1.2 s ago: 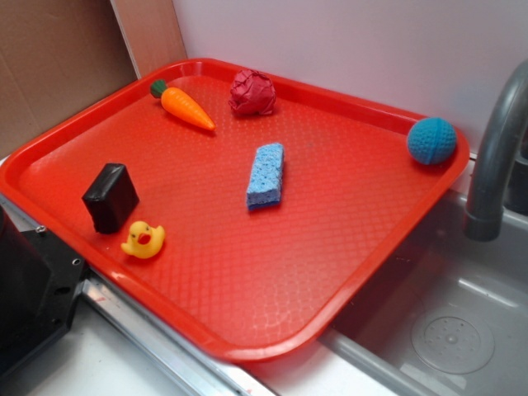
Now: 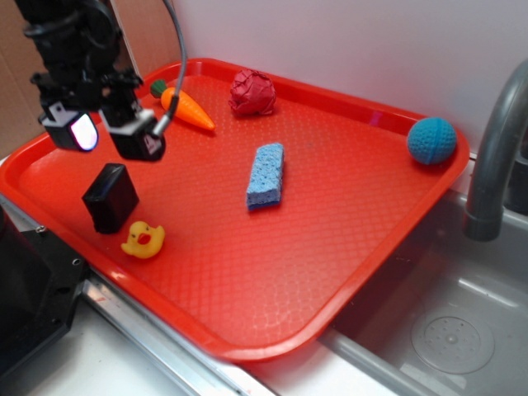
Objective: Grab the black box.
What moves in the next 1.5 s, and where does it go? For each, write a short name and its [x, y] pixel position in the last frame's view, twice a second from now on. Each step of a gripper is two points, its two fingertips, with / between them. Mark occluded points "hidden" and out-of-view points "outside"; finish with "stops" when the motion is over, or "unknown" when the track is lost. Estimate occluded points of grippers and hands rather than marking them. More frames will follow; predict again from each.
black box: [111, 198] [111, 198] [107, 197] [107, 185]
robot's right gripper: [97, 144]/[150, 149] [68, 178]/[121, 194] [84, 191]/[134, 209] [115, 199]/[150, 213]

